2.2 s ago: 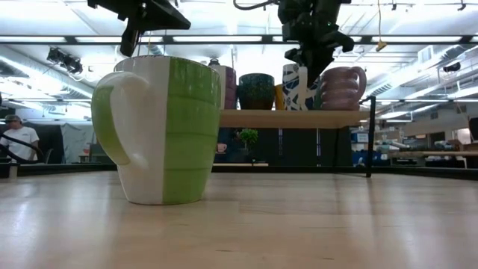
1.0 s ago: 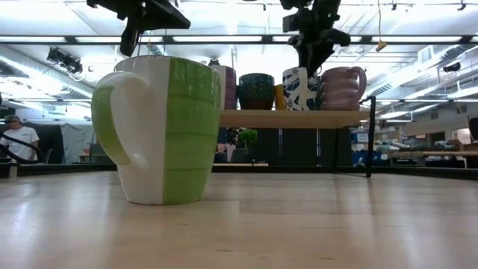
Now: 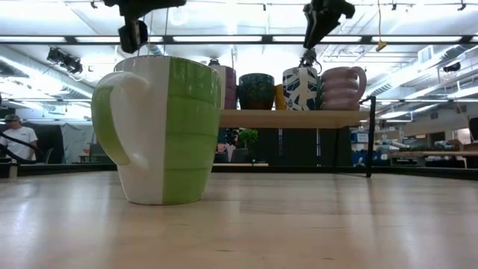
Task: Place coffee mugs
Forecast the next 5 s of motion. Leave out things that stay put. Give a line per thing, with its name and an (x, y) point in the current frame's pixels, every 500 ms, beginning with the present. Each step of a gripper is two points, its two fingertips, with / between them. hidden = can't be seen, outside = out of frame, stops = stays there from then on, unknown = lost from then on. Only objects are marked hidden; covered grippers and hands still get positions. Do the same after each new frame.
green and white striped mug: (161, 129) (161, 129) (161, 129) (161, 129) (161, 129) (161, 129) (161, 129) (160, 129) (162, 130) (183, 130) (225, 101)
robot's left gripper: (185, 1)/outside outside outside outside (114, 7)/outside (142, 16)/outside (143, 63)/(109, 44) (142, 95)/(102, 91) (152, 116)/(127, 116) (158, 124)/(154, 123) (230, 82)/(229, 81)
robot's right gripper: (308, 48)/(305, 47) (305, 36)/(303, 37) (300, 14)/(298, 20) (291, 1)/(290, 9) outside/(291, 5) outside/(291, 2) outside/(292, 3) outside/(292, 3) outside/(292, 3) outside/(293, 3) outside/(310, 6)

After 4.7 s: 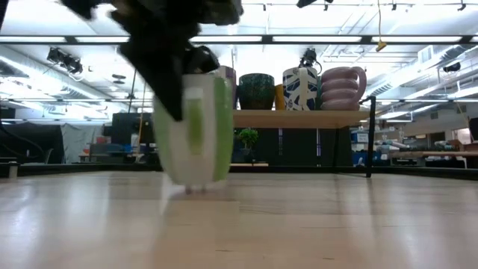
green and white striped mug: (193, 129) (246, 82) (254, 70) (263, 57) (264, 44) (256, 49) (252, 51) (252, 51) (254, 49) stops
robot's left gripper: (181, 119)/(179, 118) (244, 72)/(243, 71) (258, 63)/(257, 63) (266, 62)/(265, 62) (264, 40)/(264, 40) (256, 42)/(255, 42) (254, 42)/(254, 41) (252, 43)/(252, 42) (253, 39)/(253, 38) stops
robot's right gripper: outside/(298, 8) outside/(318, 2) outside/(323, 1) outside/(325, 3) (323, 1)/(324, 7) (317, 3)/(318, 12) (275, 1)/(277, 13) (259, 16)/(264, 30) (241, 18)/(246, 31) (244, 24)/(245, 28) (244, 24)/(245, 28)

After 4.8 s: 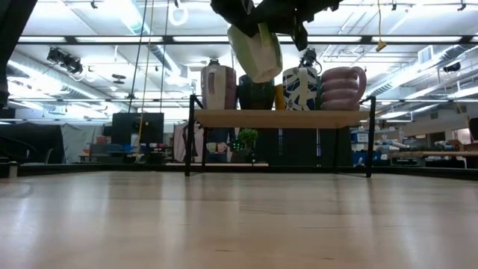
green and white striped mug: (255, 49) (257, 47) (259, 46) (264, 50) (261, 58) (257, 67) (255, 65) (250, 49) (252, 68) (256, 75) (257, 83)
robot's left gripper: (254, 38)/(253, 37) (251, 34)/(247, 30) (231, 3)/outside outside outside stops
robot's right gripper: (244, 24)/(246, 29) (244, 24)/(245, 29) (242, 22)/(243, 27) (248, 29)/(249, 33) (238, 30)/(240, 34) (239, 44)/(240, 47) (239, 42)/(240, 46) (231, 27)/(232, 30) (229, 49)/(231, 52) (232, 58)/(234, 60) (233, 65)/(235, 68)

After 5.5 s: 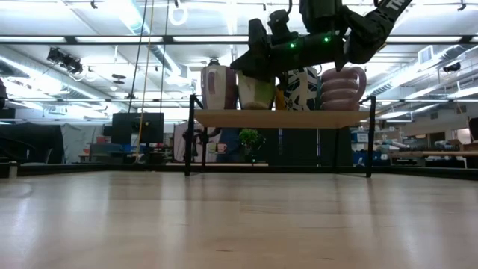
robot's right gripper: (232, 67)/(237, 71) (234, 73)/(236, 75) (233, 73)/(236, 76) (233, 74)/(238, 78) (231, 73)/(237, 78) (233, 75)/(240, 80) (235, 77)/(242, 82) (233, 79)/(242, 84) stops

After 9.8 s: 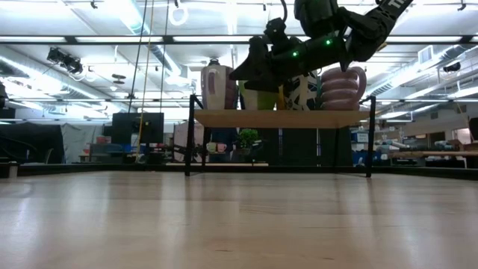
robot's left gripper: outside outside (237, 43)/(240, 34) (241, 49)/(251, 40) (258, 56)/(273, 43) (256, 53)/(272, 46) (246, 66)/(263, 64) (245, 60)/(261, 58) stops
robot's right gripper: (230, 77)/(244, 86) (250, 56)/(263, 62) (284, 38)/(294, 44) (289, 35)/(299, 40) (296, 22)/(305, 31) (297, 19)/(304, 27) (302, 12)/(310, 20) (302, 12)/(310, 20) (301, 7)/(309, 17) stops

